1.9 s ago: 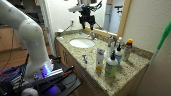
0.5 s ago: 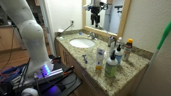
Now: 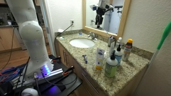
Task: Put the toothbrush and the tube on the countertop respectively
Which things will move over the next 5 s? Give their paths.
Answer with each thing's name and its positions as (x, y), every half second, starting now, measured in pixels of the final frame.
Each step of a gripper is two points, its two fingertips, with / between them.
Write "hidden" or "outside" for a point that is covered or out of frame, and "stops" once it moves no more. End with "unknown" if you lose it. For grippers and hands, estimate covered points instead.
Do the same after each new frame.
blue and white toothbrush: (110, 39) (110, 39) (110, 39) (110, 39) (110, 39) (110, 39) (111, 39) (111, 38) (111, 31) (105, 22) (97, 33)
gripper: (98, 28)/(96, 25) (104, 26)/(103, 23) (107, 29)/(109, 25) (108, 33)/(110, 30) (106, 39)/(110, 36) (106, 38)/(110, 35) (107, 38)/(109, 37) (108, 37)/(108, 37) (109, 29)/(110, 29) (101, 20)/(101, 20) (93, 33)/(93, 33)

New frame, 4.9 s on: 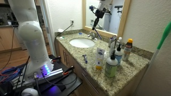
blue and white toothbrush: (97, 32) (97, 39) (98, 44) (98, 50) (98, 52) stops
gripper: (93, 30)/(93, 30) (94, 37)/(94, 37) (97, 46)/(97, 46) (95, 49)/(97, 49) (100, 43)/(103, 41) (102, 36)/(106, 34) (107, 30)/(112, 27) (109, 30)/(113, 27) (114, 33)/(116, 29) (113, 35)/(115, 31) (113, 39)/(114, 35)

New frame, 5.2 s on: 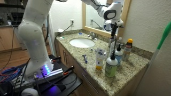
small white toothpaste tube: (112, 41) (113, 41) (113, 40) (114, 38) (116, 27) (104, 25) (99, 28) (97, 34) (97, 38) (98, 43) (99, 46)
gripper: (113, 39)/(114, 35) (113, 38)/(114, 37) (114, 37)/(114, 37) (116, 34)/(116, 34) (117, 24)/(117, 24) (106, 21)/(106, 20) (103, 22)/(104, 22) (100, 32)/(100, 32) (100, 35)/(101, 35) (101, 41)/(101, 41) (102, 43)/(102, 43)

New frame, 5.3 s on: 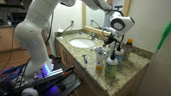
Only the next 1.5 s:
gripper: (103, 46)/(103, 46) (106, 49)/(107, 49) (105, 42)/(109, 41) (105, 30)/(108, 28)

